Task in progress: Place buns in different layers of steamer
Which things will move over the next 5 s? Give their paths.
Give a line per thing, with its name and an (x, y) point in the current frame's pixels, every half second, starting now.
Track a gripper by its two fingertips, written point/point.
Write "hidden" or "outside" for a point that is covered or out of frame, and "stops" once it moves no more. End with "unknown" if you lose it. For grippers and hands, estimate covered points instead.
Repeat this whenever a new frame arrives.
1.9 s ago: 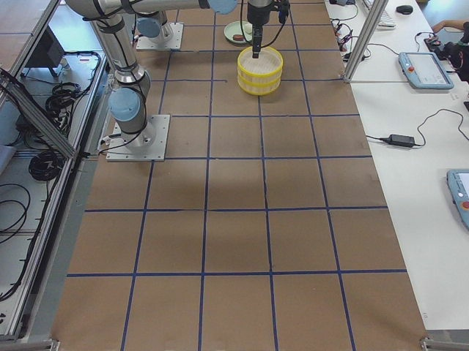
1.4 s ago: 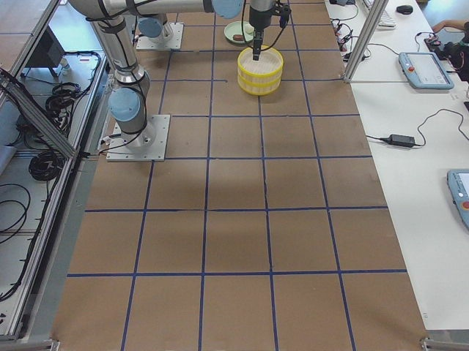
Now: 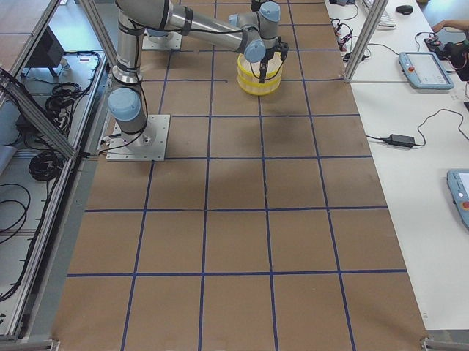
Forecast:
yellow steamer layer with white liner: (260, 65) (261, 63) (262, 61) (266, 67) (270, 78) (270, 78) (270, 79) (270, 79) (268, 75) (267, 71) (265, 67)
robot's left gripper: (252, 23)/(250, 32) (251, 28)/(250, 31) (259, 18)/(259, 19) (264, 20)/(264, 21) (266, 34)/(266, 34) (269, 60)/(269, 61) (268, 57)/(271, 63) (264, 32)/(265, 40) (244, 24)/(243, 31) (238, 23)/(236, 31) (236, 28)/(235, 35)
robot's right gripper: (263, 70)/(262, 83) (263, 79)/(263, 83) (262, 78)/(262, 80) (264, 76)/(264, 77) (266, 94)/(265, 96) (265, 100)/(264, 101) (264, 100)/(264, 101) (264, 90)/(264, 91) (262, 80)/(261, 81) (259, 79)/(259, 80) (257, 79)/(256, 80)

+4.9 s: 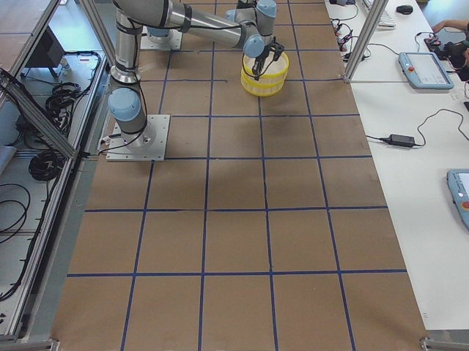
brown bun: hidden hidden hidden hidden hidden hidden (267, 32) (270, 43) (271, 48) (272, 53) (273, 55)
robot's left gripper: (236, 27)/(235, 35) (235, 29)/(234, 36) (234, 31)/(234, 36) (234, 37)/(234, 38) (240, 36)/(240, 37) (252, 18)/(252, 19) (266, 25)/(267, 26) (273, 50)/(273, 51) (273, 40)/(276, 46) (263, 9)/(265, 17) outside
robot's right gripper: (257, 79)/(256, 80) (256, 78)/(256, 79) (255, 78)/(254, 80) (254, 73)/(250, 80) (257, 62)/(253, 70) (257, 40)/(255, 51) (251, 37)/(252, 52) (250, 37)/(251, 52) (250, 37)/(251, 52) (251, 37)/(252, 52) (254, 39)/(256, 53)

